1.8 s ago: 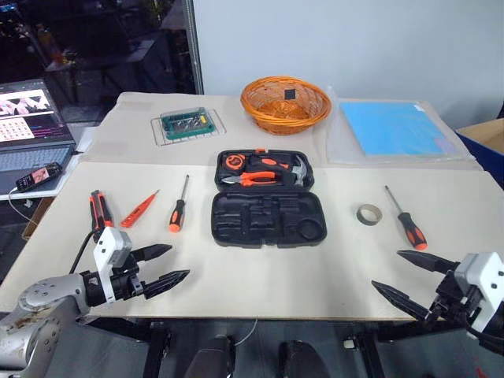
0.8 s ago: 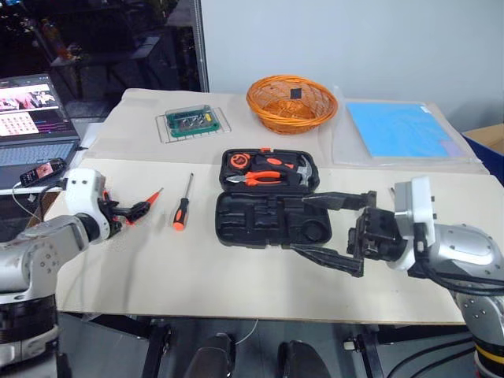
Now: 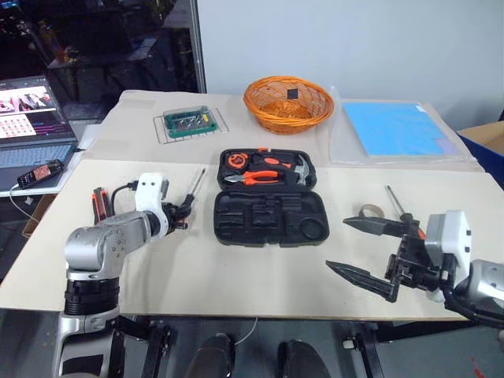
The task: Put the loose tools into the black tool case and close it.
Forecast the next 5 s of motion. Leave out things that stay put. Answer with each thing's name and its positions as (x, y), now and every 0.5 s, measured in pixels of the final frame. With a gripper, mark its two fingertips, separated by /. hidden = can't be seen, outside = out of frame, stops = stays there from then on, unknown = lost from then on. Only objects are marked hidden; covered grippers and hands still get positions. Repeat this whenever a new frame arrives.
black and orange screwdriver: (188, 202) (261, 199) (257, 196) (253, 195) (249, 196) (252, 198) (256, 198) (258, 197) (256, 197) stops
black and orange screwdriver: (409, 222) (417, 224) (412, 221) (413, 221) (408, 219) (408, 221) (410, 222) (413, 222) (410, 221) (411, 220) (400, 210)
orange and black utility knife: (103, 213) (112, 210) (107, 212) (108, 212) (103, 214) (109, 215) (113, 214) (113, 213) (109, 215) (108, 216) (104, 219)
left gripper: (181, 208)/(191, 209) (243, 195)/(247, 205) (242, 192)/(243, 200) (240, 190)/(241, 198) (245, 166)/(249, 172) (252, 189)/(256, 193) (258, 190)/(261, 195) (260, 183)/(263, 189) (269, 190)/(274, 195) (282, 191)/(291, 215) (274, 192)/(288, 225)
right gripper: (343, 221)/(325, 262) (380, 222)/(353, 259) (387, 229)/(356, 265) (389, 226)/(355, 261) (385, 229)/(351, 263) (392, 227)/(356, 254) (396, 219)/(357, 243) (395, 209)/(354, 232) (412, 216)/(370, 232) (420, 220)/(390, 229) (409, 212)/(394, 218)

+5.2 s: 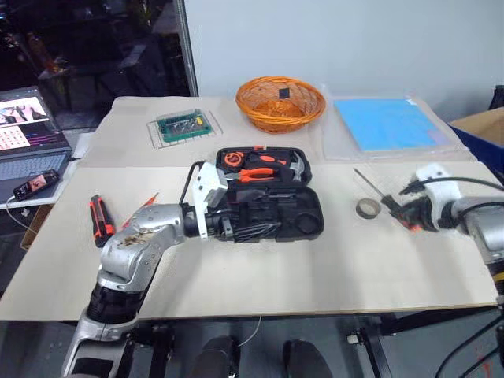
black tool case: (266, 195) (261, 194) (258, 195) (256, 202) (256, 202) (254, 204) (259, 204) (261, 204) stops
black and orange screwdriver: (250, 197) (244, 197) (241, 197) (241, 203) (241, 203) (239, 205) (244, 204) (246, 204) stops
black and orange screwdriver: (391, 203) (277, 189) (274, 202) (276, 213) (276, 213) (274, 217) (277, 216) (279, 216) stops
orange and black utility knife: (102, 221) (95, 222) (91, 224) (92, 224) (92, 224) (91, 224) (97, 221) (98, 220) (162, 198) (249, 213) (249, 225)
orange voltage tester pen: (139, 213) (133, 215) (129, 216) (131, 216) (131, 216) (131, 216) (135, 214) (135, 213) (139, 209) hidden hidden
roll of black tape: (368, 209) (362, 205) (359, 205) (360, 206) (361, 206) (358, 207) hidden hidden hidden (369, 210) (368, 209)
left gripper: (265, 193)/(281, 224) (207, 212)/(219, 241) (201, 211)/(214, 240) (202, 209)/(216, 239) (202, 211)/(217, 239) (180, 209)/(200, 232) (112, 212)/(142, 216) (92, 223)/(112, 223) (151, 202)/(165, 208) (235, 205)/(239, 225) (236, 213)/(236, 233)
right gripper: (400, 206)/(391, 213) (286, 185)/(283, 194) (284, 193)/(281, 202) (282, 180)/(280, 188) (280, 197)/(278, 202) (268, 210)/(266, 215) (267, 200)/(262, 232) (269, 195)/(262, 239) (309, 204)/(295, 246) (361, 219)/(335, 256) (369, 222)/(340, 259)

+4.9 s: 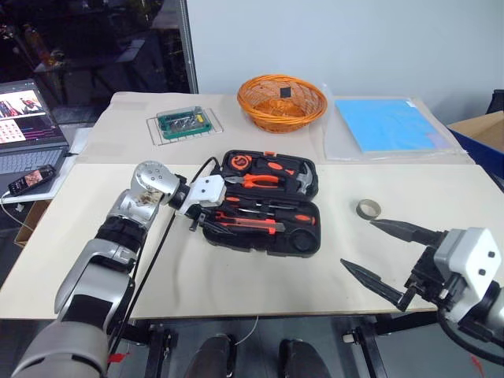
orange and black utility knife: (249, 224) (250, 229) (251, 233) (252, 237) (249, 237) (253, 236) (256, 235) (253, 235) stops
orange voltage tester pen: hidden hidden hidden (143, 212) (138, 213) (145, 210) (202, 198) (240, 211) (244, 216) (242, 216) (241, 219)
left gripper: (235, 213)/(235, 234) (238, 216)/(239, 232) (241, 220)/(242, 229) (243, 222)/(245, 227) (190, 182)/(203, 190) (146, 200)/(157, 208) (195, 194)/(200, 204) (233, 206)/(234, 216) (237, 210)/(238, 221) (243, 194)/(246, 207) (242, 201)/(246, 208)
right gripper: (369, 222)/(340, 259) (368, 223)/(339, 260) (366, 223)/(337, 260) (364, 224)/(336, 261) (354, 219)/(328, 256) (342, 217)/(320, 258) (350, 224)/(327, 264) (365, 235)/(337, 274) (371, 236)/(341, 274) (369, 233)/(338, 272) (369, 232)/(339, 269)

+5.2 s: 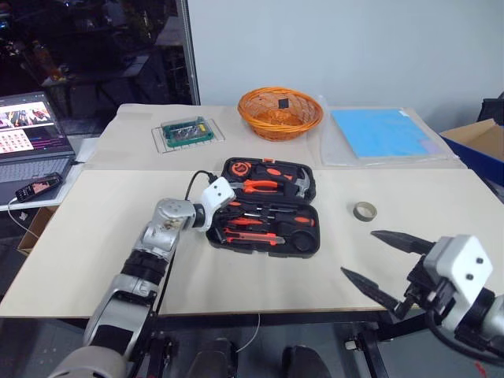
black tool case: (265, 207) (260, 205) (259, 204) (260, 204) (261, 204) (261, 205) (258, 207) (257, 207) (255, 204) (263, 189) (270, 183)
black and orange screwdriver: (249, 207) (244, 205) (243, 204) (244, 204) (246, 205) (245, 206) (243, 207) (241, 207) (239, 205) (246, 197) (252, 193)
black and orange screwdriver: (283, 218) (278, 216) (277, 215) (278, 215) (280, 216) (279, 217) (279, 220) (278, 220) (274, 217) (280, 209) (283, 207)
orange and black utility knife: (250, 237) (246, 237) (245, 237) (246, 237) (248, 237) (247, 238) (245, 240) (243, 240) (241, 238) (248, 229) (249, 222)
orange voltage tester pen: (240, 220) (236, 220) (235, 219) (236, 219) (237, 219) (236, 220) (234, 221) (232, 221) (230, 220) (236, 211) (239, 204)
roll of black tape: (365, 211) (361, 206) (358, 205) (349, 210) (307, 232) (303, 237) (298, 245) (297, 245) (294, 243) (301, 234) (302, 232)
left gripper: (239, 210)/(243, 214) (272, 206)/(283, 229) (268, 213)/(279, 243) (254, 220)/(265, 249) (228, 229)/(240, 258) (224, 226)/(236, 254) (219, 197)/(229, 217) (229, 168)/(233, 171) (225, 173)/(228, 177) (221, 161)/(224, 166) (219, 156)/(221, 160)
right gripper: (370, 232)/(341, 268) (398, 209)/(366, 230) (370, 198)/(353, 212) (344, 204)/(340, 213) (307, 226)/(302, 237) (301, 232)/(297, 244) (295, 220)/(294, 233) (311, 179)/(313, 183) (302, 179)/(302, 185) (314, 171)/(315, 176) (329, 178)/(331, 183)

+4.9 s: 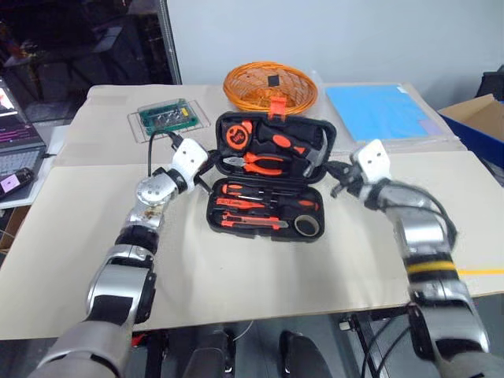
black tool case: (270, 176) (265, 202) (258, 226) (255, 191) (253, 181) (253, 181) (251, 181) (253, 181) (250, 181) (250, 181) (245, 180)
left gripper: (218, 152)/(221, 157) (207, 189)/(208, 205) (192, 231)/(191, 261) (217, 211)/(222, 242) (235, 198)/(244, 225) (240, 195)/(250, 221) (235, 195)/(245, 220) stops
right gripper: (324, 164)/(325, 169) (312, 224)/(312, 229) (291, 281)/(289, 286) (290, 192)/(277, 201) (299, 198)/(284, 208) (283, 200)/(260, 210) (278, 198)/(259, 208) (280, 198)/(264, 205) (272, 195)/(257, 205) (276, 198)/(263, 206) (269, 196)/(264, 200)

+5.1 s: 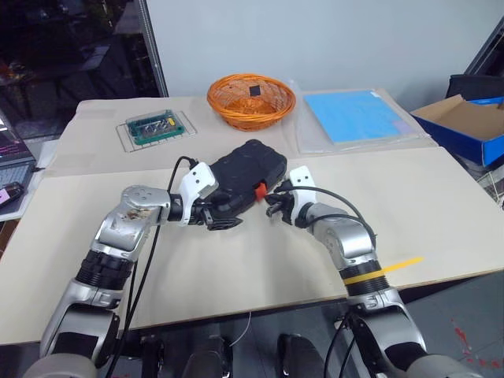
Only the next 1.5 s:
right gripper: (267, 195)/(265, 199) (264, 193)/(261, 197) (260, 191)/(257, 194) (256, 188)/(253, 191)

